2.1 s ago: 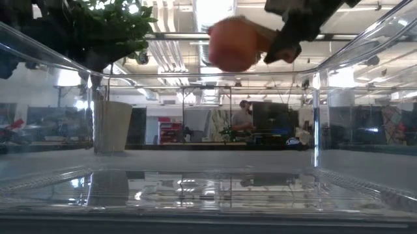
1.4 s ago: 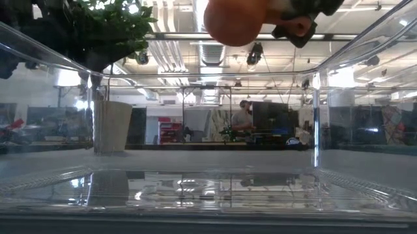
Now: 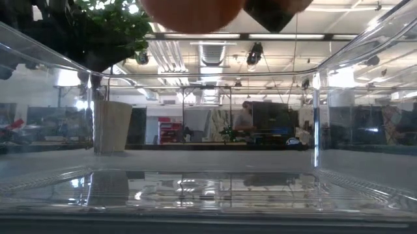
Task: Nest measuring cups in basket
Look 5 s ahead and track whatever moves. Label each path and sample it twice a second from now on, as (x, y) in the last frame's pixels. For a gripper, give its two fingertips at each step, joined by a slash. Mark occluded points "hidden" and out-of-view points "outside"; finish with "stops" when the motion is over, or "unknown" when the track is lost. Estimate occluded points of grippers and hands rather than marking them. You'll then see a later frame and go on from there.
stack of colorful measuring cups: (207, 1) (174, 69) (182, 108) (183, 119) stops
robot's left gripper: (134, 50)/(132, 40) (135, 49)/(133, 38) (135, 49)/(133, 38) (135, 49)/(133, 38) (128, 27)/(125, 15) (122, 22)/(122, 21) (104, 11)/(104, 11) (102, 37)/(102, 37) (102, 40)/(102, 40) (101, 48)/(101, 48) (102, 54)/(102, 54)
robot's right gripper: outside/(267, 1) (258, 59)/(247, 76) (266, 72)/(246, 95) outside/(246, 31) outside outside (299, 2)/(299, 2) (316, 26)/(316, 26) (335, 36)/(335, 36) (341, 48)/(341, 48) (326, 80)/(326, 80)

